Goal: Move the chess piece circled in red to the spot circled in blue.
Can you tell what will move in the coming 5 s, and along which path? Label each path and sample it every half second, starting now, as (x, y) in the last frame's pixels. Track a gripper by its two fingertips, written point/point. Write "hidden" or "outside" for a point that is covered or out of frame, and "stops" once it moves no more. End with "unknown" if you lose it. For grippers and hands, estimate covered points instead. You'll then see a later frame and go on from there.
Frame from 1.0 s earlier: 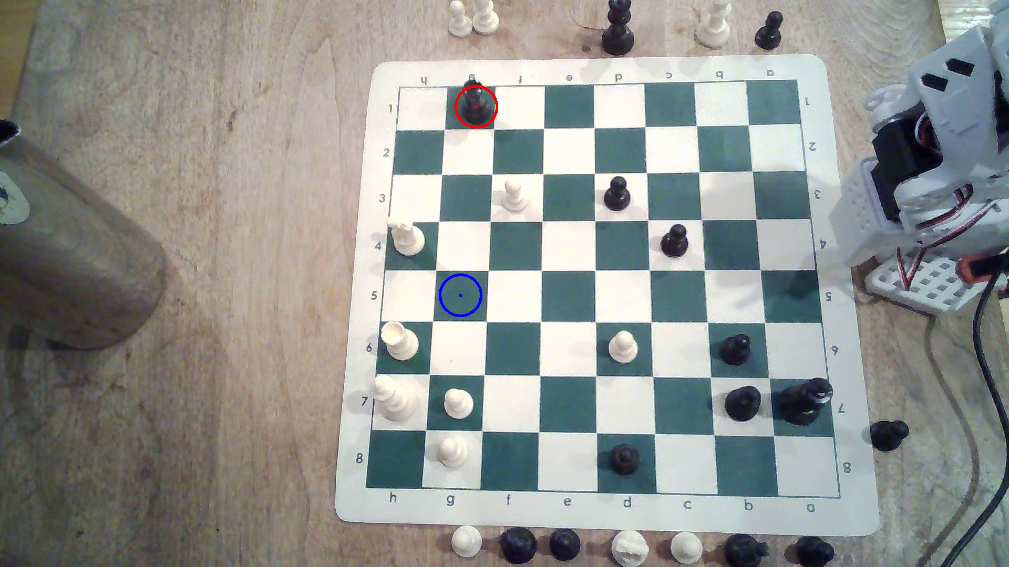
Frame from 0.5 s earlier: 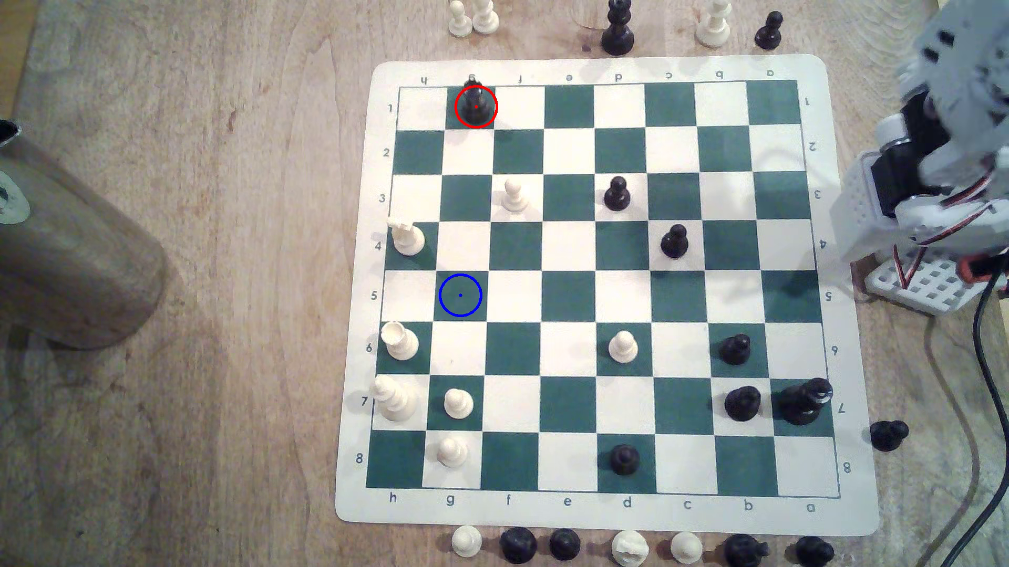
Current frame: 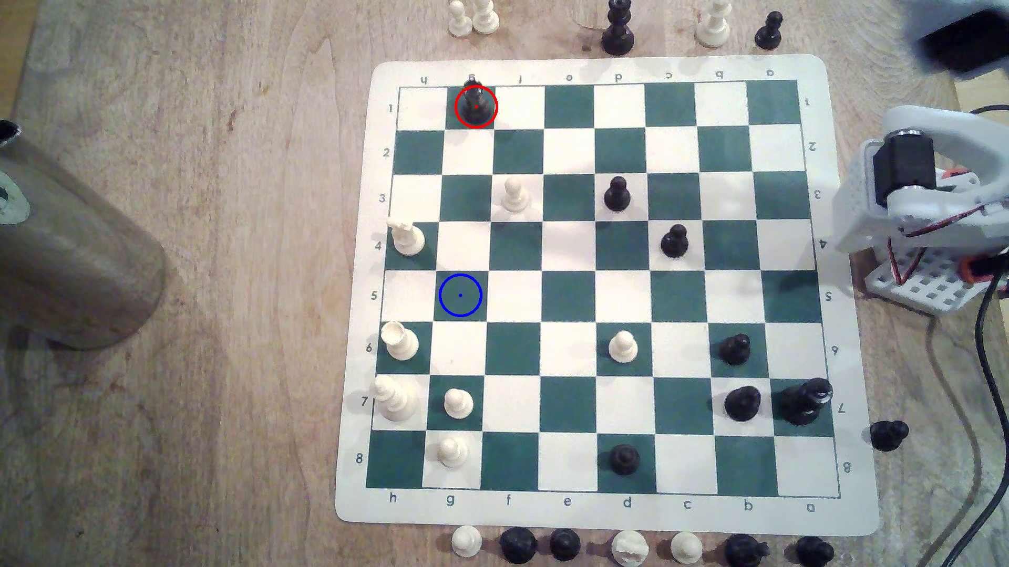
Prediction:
black chess piece: (475, 102) (475, 102) (475, 102) (475, 102) (475, 102) (475, 102) (475, 102) (475, 102) (475, 102) (475, 102) (458, 67)
gripper: outside (620, 77)/(620, 76) (533, 75)/(539, 63) (487, 84)/(504, 59) (474, 103)/(491, 79) (466, 100)/(482, 77) (464, 94)/(480, 72) (464, 99)/(478, 79) (460, 103)/(473, 84) (459, 102)/(464, 96) (435, 55)/(440, 47)

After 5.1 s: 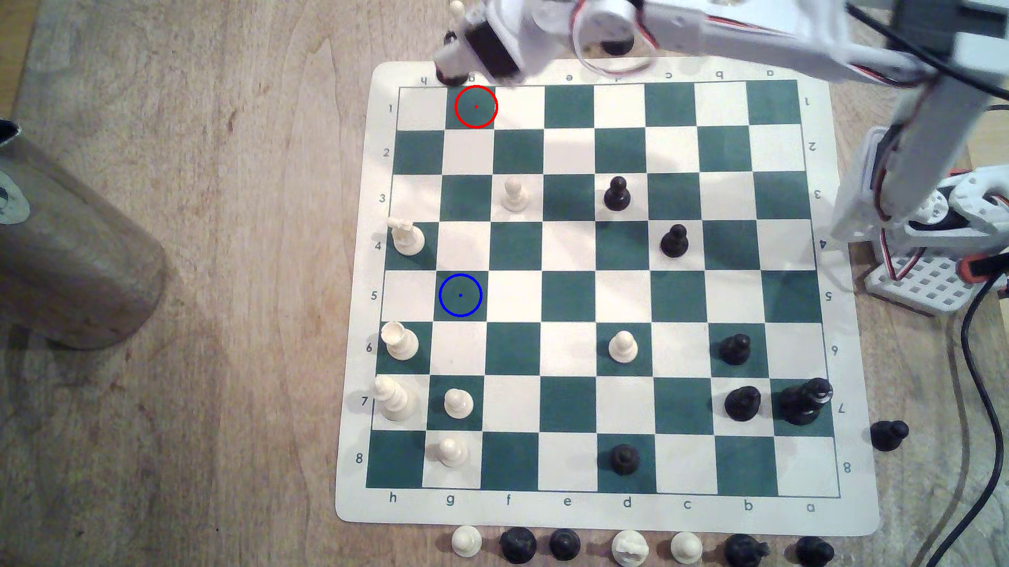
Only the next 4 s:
black chess piece: (454, 58) (456, 170) (459, 282) (458, 288) stops
gripper: (435, 65)/(440, 57) (436, 230)/(437, 220) (452, 302)/(452, 292) (449, 310)/(449, 300) (444, 307)/(444, 297) (443, 302)/(444, 293) (444, 304)/(445, 295) (461, 296)/(463, 265) (496, 310)/(495, 273)

